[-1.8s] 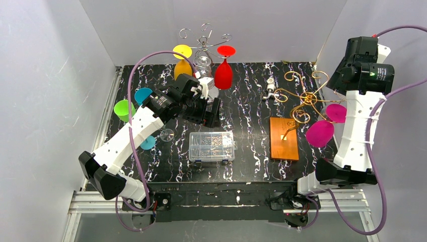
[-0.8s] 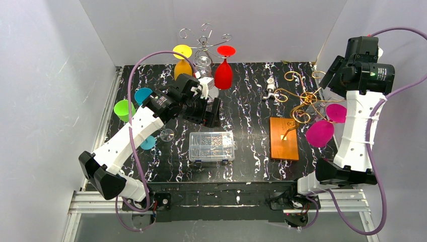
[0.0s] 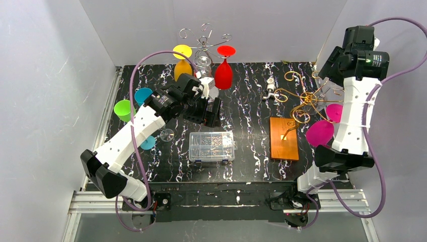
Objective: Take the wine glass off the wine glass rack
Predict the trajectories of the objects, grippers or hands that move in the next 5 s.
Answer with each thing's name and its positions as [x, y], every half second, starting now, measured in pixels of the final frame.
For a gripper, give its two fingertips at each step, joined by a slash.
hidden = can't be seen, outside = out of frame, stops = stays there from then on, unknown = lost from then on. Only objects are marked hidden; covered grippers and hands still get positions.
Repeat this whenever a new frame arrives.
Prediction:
clear wine glass: [326, 93] [322, 87] [319, 81] [310, 80] [298, 80] [283, 79] [269, 80] [254, 81] [244, 82] [240, 83] [233, 82]
robot's left gripper: [201, 119]/[220, 125] [201, 119]/[220, 125] [201, 119]/[220, 125] [202, 118]/[221, 124] [202, 118]/[221, 124] [202, 118]/[221, 124] [209, 117]/[228, 118] [221, 116]/[237, 111] [226, 108]/[238, 101] [223, 96]/[231, 91] [225, 92]/[228, 88]
robot's right gripper: [326, 78]/[345, 87] [326, 72]/[344, 80] [325, 64]/[343, 73] [320, 60]/[337, 69] [303, 59]/[320, 66] [286, 59]/[303, 65] [273, 59]/[290, 64] [265, 60]/[282, 66] [259, 61]/[274, 67] [255, 61]/[270, 69] [254, 60]/[267, 68]

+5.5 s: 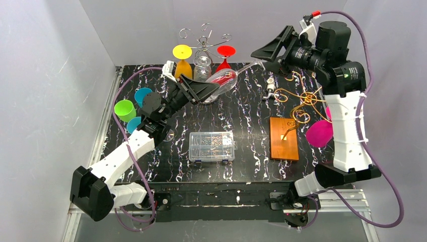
clear wine glass: [228, 79] [226, 80] [224, 81] [221, 86] [206, 100] [179, 124] [149, 152] [137, 149] [127, 143] [117, 137] [117, 136]
robot's left gripper: [219, 85]/[219, 84] [218, 84]/[218, 83] [216, 81]/[216, 80] [214, 84]/[215, 84] [197, 97]/[198, 97] [172, 128]/[174, 127] [147, 147]/[149, 146] [133, 142]/[135, 141] [120, 130]/[121, 129] [113, 127]/[115, 125] [115, 126]/[115, 125]
robot's right gripper: [252, 54]/[261, 64] [252, 59]/[259, 69] [250, 65]/[258, 74] [251, 64]/[262, 73] [254, 70]/[270, 76] [241, 80]/[259, 83] [239, 85]/[258, 87] [236, 89]/[254, 90] [237, 92]/[255, 92] [239, 93]/[257, 92] [240, 96]/[258, 95]

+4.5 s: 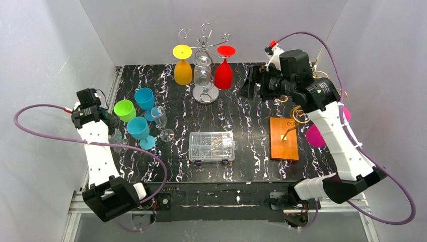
robot's left gripper: [114, 129]/[115, 128] [113, 125]/[114, 124] [115, 127]/[116, 125] [114, 126]/[116, 123] [110, 123]/[114, 118] [107, 126]/[115, 116] [116, 116]/[134, 101] [153, 109]/[174, 103] [176, 112]/[197, 113] [180, 113]/[200, 114] [181, 114]/[202, 115]
robot's right gripper: [238, 93]/[256, 93] [240, 95]/[258, 94] [240, 99]/[258, 98] [240, 99]/[258, 98] [240, 99]/[258, 98] [240, 98]/[259, 97] [249, 83]/[269, 83] [290, 71]/[317, 75] [329, 94]/[361, 102] [318, 104]/[347, 108] [324, 107]/[354, 112]

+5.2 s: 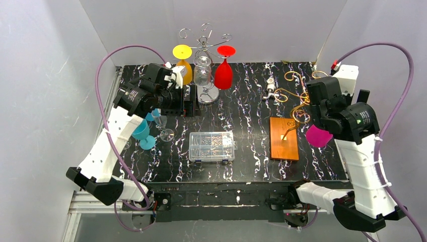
robot's right gripper: [325, 107]/[354, 113] [326, 110]/[355, 117] [329, 112]/[357, 124] [327, 112]/[353, 125] [328, 111]/[352, 124] [328, 111]/[350, 122] [330, 109]/[352, 120] [330, 110]/[352, 121] [326, 112]/[349, 121] [325, 111]/[348, 120] [320, 109]/[343, 117]

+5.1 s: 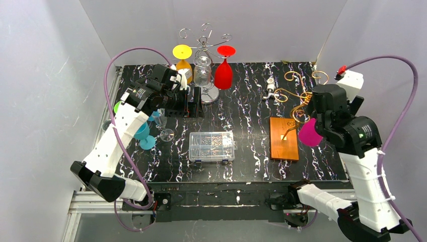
magenta wine glass: [316, 126] [322, 123] [328, 121] [334, 126] [336, 130] [332, 131] [327, 133] [316, 136] [305, 137] [294, 133] [282, 127]
robot's left gripper: [184, 116]/[204, 117] [185, 116]/[205, 117] [186, 116]/[206, 117] [186, 116]/[206, 117] [187, 117]/[207, 117] [190, 118]/[210, 118] [198, 129]/[217, 129] [210, 137]/[228, 135] [217, 138]/[234, 134] [223, 137]/[238, 130] [232, 133]/[243, 120]
robot's right gripper: [318, 105]/[341, 113] [323, 101]/[346, 109] [331, 101]/[355, 111] [338, 106]/[362, 116] [339, 109]/[364, 119] [336, 111]/[361, 120] [328, 114]/[353, 121] [318, 118]/[342, 122] [305, 118]/[327, 119] [295, 110]/[316, 112] [286, 102]/[304, 105]

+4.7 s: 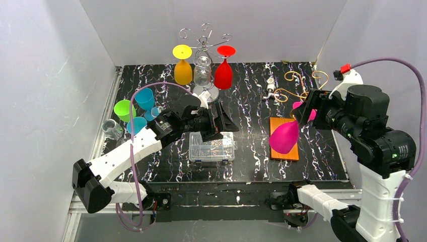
magenta wine glass: [289, 131] [277, 124] [266, 114] [256, 104] [245, 97] [208, 100] [170, 98] [142, 89] [124, 79] [119, 84] [122, 92]
robot's left gripper: [223, 137]/[238, 129] [232, 132]/[243, 119] [239, 125]/[245, 112] [245, 113]/[246, 105] [238, 95]/[238, 94] [233, 95]/[234, 95] [185, 104]/[185, 103] [160, 99]/[160, 99] [141, 73]/[141, 73] [120, 71]/[120, 70] [125, 82]/[125, 82]
robot's right gripper: [294, 110]/[315, 111] [285, 102]/[304, 105] [278, 87]/[294, 93] [274, 79]/[288, 87] [272, 71]/[280, 83] [269, 66]/[282, 76] [246, 56]/[262, 64] [214, 66]/[235, 67] [223, 79]/[245, 78] [230, 90]/[252, 88] [230, 97]/[251, 94]

